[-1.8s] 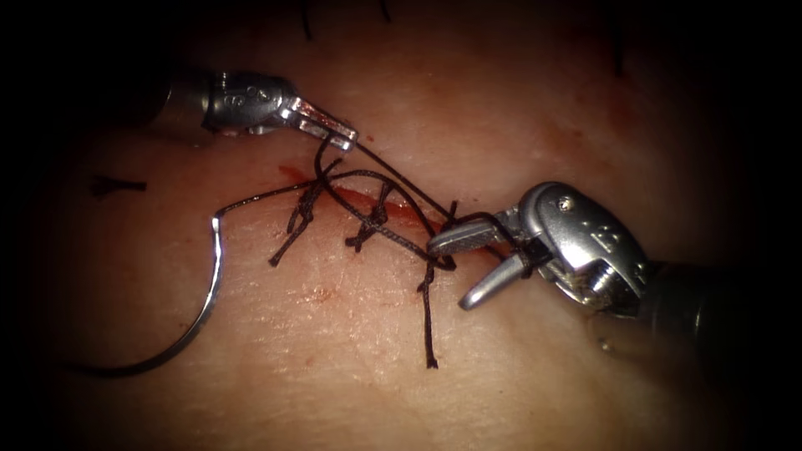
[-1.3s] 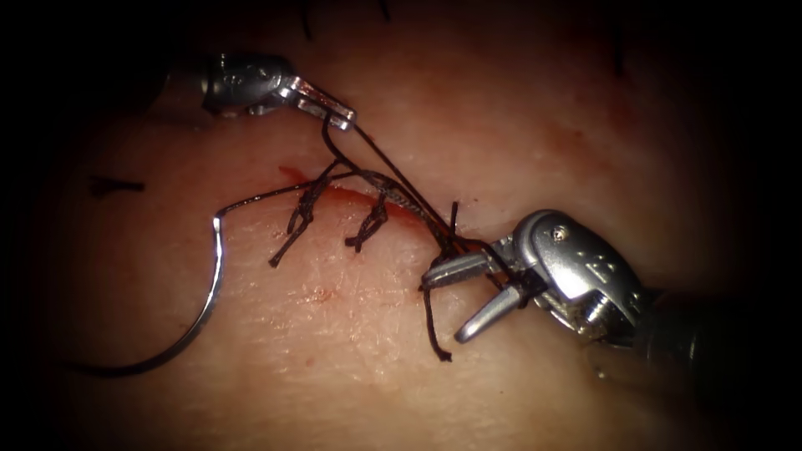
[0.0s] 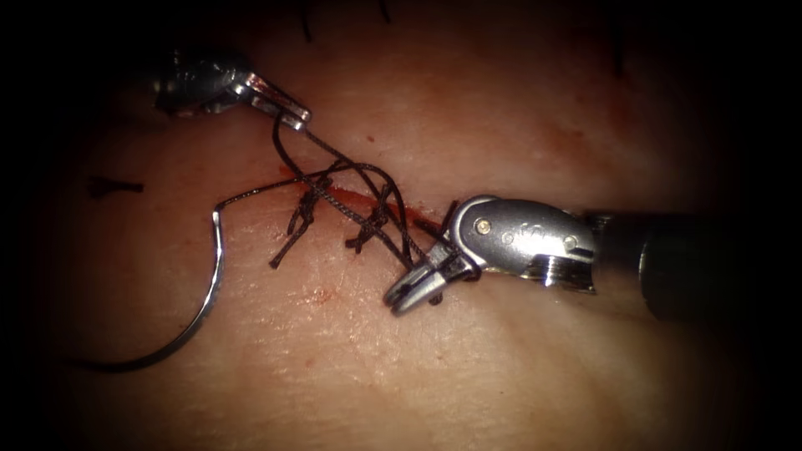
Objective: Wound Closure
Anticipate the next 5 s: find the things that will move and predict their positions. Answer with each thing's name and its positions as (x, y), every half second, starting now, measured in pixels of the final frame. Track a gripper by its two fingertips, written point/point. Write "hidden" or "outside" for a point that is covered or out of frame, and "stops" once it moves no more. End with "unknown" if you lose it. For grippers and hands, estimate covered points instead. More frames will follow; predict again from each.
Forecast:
black suture thread: (351, 207) (351, 246) (349, 285) (349, 306) (351, 308) (354, 306) (362, 306) (374, 304) stops
curved suture needle: (177, 319) (177, 319) (177, 317) (177, 314) (177, 309) (177, 304) (177, 296) stops
short frayed suture tail: (409, 289) (436, 254) (449, 222) (458, 205) (461, 207) (479, 192) (493, 185) (500, 184) stops
left gripper: (309, 115)/(302, 128) (229, 251)/(222, 266) outside outside outside outside outside outside (219, 330)/(200, 449) (260, 335)/(246, 449) (297, 346)/(320, 445)
right gripper: (386, 301)/(396, 313) (427, 244)/(435, 257) (435, 212)/(442, 224) (440, 196)/(447, 208) (441, 199)/(447, 212) (456, 174)/(460, 193) (484, 134)/(488, 182) (507, 127)/(510, 194) (510, 144)/(513, 213) (508, 151)/(512, 220) (499, 164)/(501, 233)

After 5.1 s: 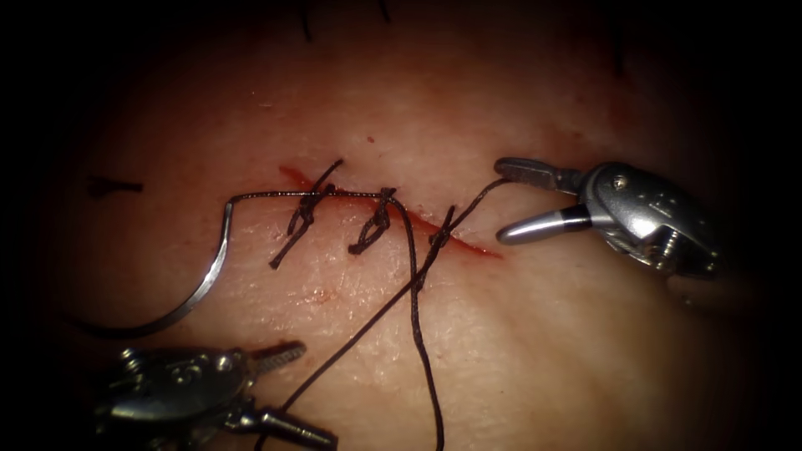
black suture thread: (376, 303) (371, 303) (366, 303) (361, 291) (356, 276) (355, 282) (357, 288) (359, 292) (363, 297) (370, 302) (373, 306)
short frayed suture tail: (501, 184) (501, 184) (501, 184) (501, 184) (501, 184) (501, 184) (501, 183) (496, 183) (498, 187) (510, 196) (511, 199)
left gripper: (303, 348)/(336, 443) (295, 373)/(313, 431) (286, 398)/(289, 418) (341, 291)/(343, 304) (412, 152)/(416, 164) (450, 164)/(446, 178) (450, 182)/(446, 194) (462, 195)/(459, 208) (475, 213)/(472, 225) (489, 238)/(486, 250) (491, 255)/(489, 266)
right gripper: (496, 167)/(499, 236) (494, 172)/(497, 242) (492, 177)/(495, 249) (447, 187)/(448, 232) (391, 198)/(390, 209) (417, 214)/(415, 225) (393, 197)/(390, 207) (438, 161)/(408, 206) (470, 153)/(431, 207) (483, 187)/(460, 210) (486, 206)/(471, 210)

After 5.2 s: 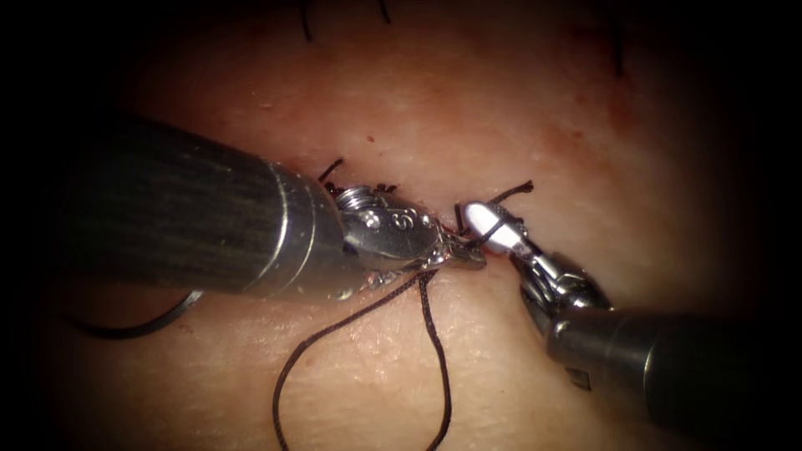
black suture thread: (373, 306) (380, 307) (377, 307) (374, 307) (351, 283) (348, 236) (350, 224) (350, 218) (353, 205) (354, 198) (352, 214)
short frayed suture tail: (505, 195) (511, 200) (489, 187) (483, 184) (475, 216) (435, 283) (425, 305) (424, 296) (441, 250) (458, 216) (474, 226)
left gripper: (485, 257)/(482, 267) (497, 258)/(495, 268) (488, 262)/(486, 273) (487, 261)/(484, 273) (448, 184)/(444, 198) (450, 91)/(447, 101) (470, 82)/(467, 91) (472, 73)/(469, 82) (479, 51)/(474, 61) (483, 40)/(478, 50) (481, 63)/(475, 73)
right gripper: (480, 204)/(465, 208) (496, 208)/(484, 212) (478, 193)/(456, 195) (468, 191)/(460, 195) (458, 221)/(449, 227) (420, 269)/(412, 274) (406, 298)/(398, 305) (412, 292)/(402, 304) (468, 253)/(444, 298) (507, 195)/(471, 263) (476, 91)/(439, 144)

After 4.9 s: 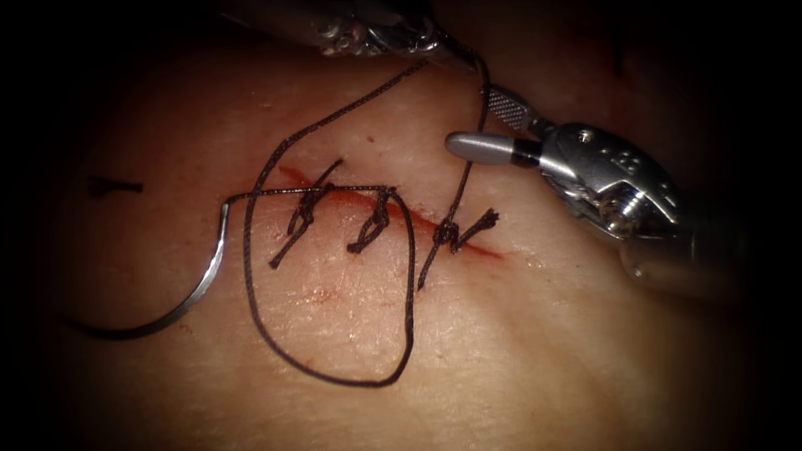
black suture thread: (352, 213) (349, 219) (351, 223) (354, 225) (356, 223) (362, 216) (332, 208) (278, 200) (303, 247) (348, 298) (348, 298)
short frayed suture tail: (477, 227) (459, 222) (450, 221) (447, 223) (446, 229) (458, 240) (465, 246) stops
right gripper: (484, 89)/(447, 142) (443, 101)/(407, 151) (417, 115)/(381, 167) (400, 131)/(366, 184) (386, 143)/(353, 197) (378, 161)/(364, 185) (406, 161)/(392, 186) (457, 150)/(432, 197) (482, 149)/(452, 205) (494, 155)/(464, 210) (511, 161)/(482, 217)

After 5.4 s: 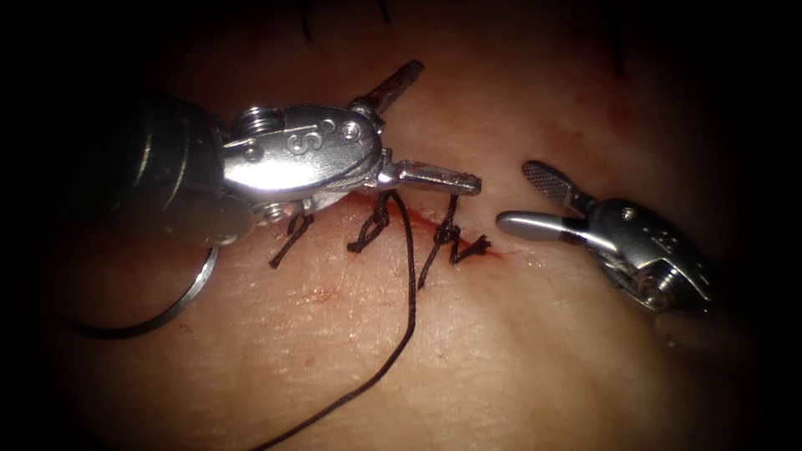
short frayed suture tail: (469, 251) (465, 237) (461, 224) (456, 206) (452, 188) (450, 183) (449, 184) (447, 184) (426, 174) (435, 173) (437, 173)
left gripper: (419, 64)/(480, 185) (444, 119)/(482, 200) (470, 174)/(484, 214) (485, 196)/(485, 211) (488, 172)/(486, 187) (491, 164)/(490, 182) (496, 167)/(496, 184) (500, 169)/(499, 187) (461, 147)/(462, 163) (466, 154)/(466, 172) (474, 158)/(474, 177)
right gripper: (525, 165)/(497, 222) (524, 176)/(497, 234) (523, 187)/(497, 247) (504, 193)/(475, 255) (461, 191)/(425, 253) (424, 184)/(382, 241) (403, 179)/(360, 233) (401, 172)/(357, 224) (416, 174)/(380, 237) (411, 163)/(376, 217) (392, 172)/(370, 205)

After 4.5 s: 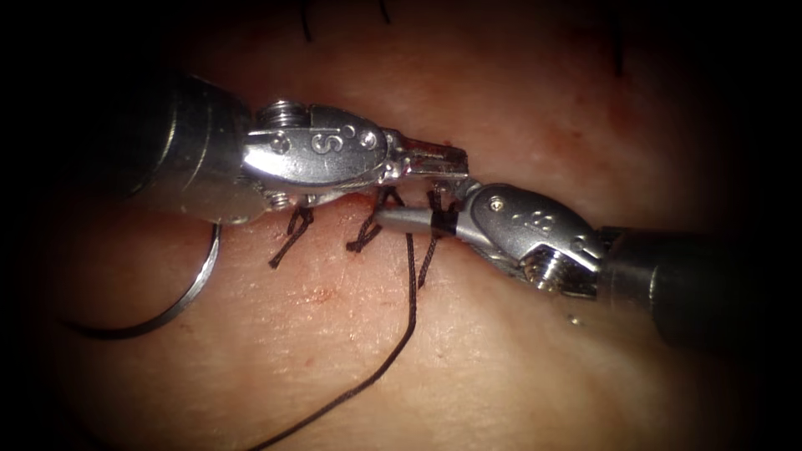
short frayed suture tail: (435, 173) (437, 173) (439, 174) (337, 113) (313, 88) (411, 77) (436, 75) stops
left gripper: (466, 154)/(466, 172) (474, 158)/(474, 177) (482, 163)/(482, 182) (375, 94)/(376, 112) (340, 70)/(342, 84) (294, 58)/(305, 119) (258, 31)/(274, 96) (281, 83)/(305, 163) (301, 200)/(322, 295) (294, 228)/(311, 324) (294, 227)/(309, 323)
right gripper: (411, 163)/(376, 217) (392, 172)/(370, 205) (372, 182)/(365, 193) (451, 172)/(421, 229) (502, 167)/(469, 231) (510, 171)/(478, 234) (512, 172)/(478, 236) (508, 187)/(483, 257) (501, 193)/(486, 273) (510, 211)/(497, 294) (515, 219)/(502, 304)

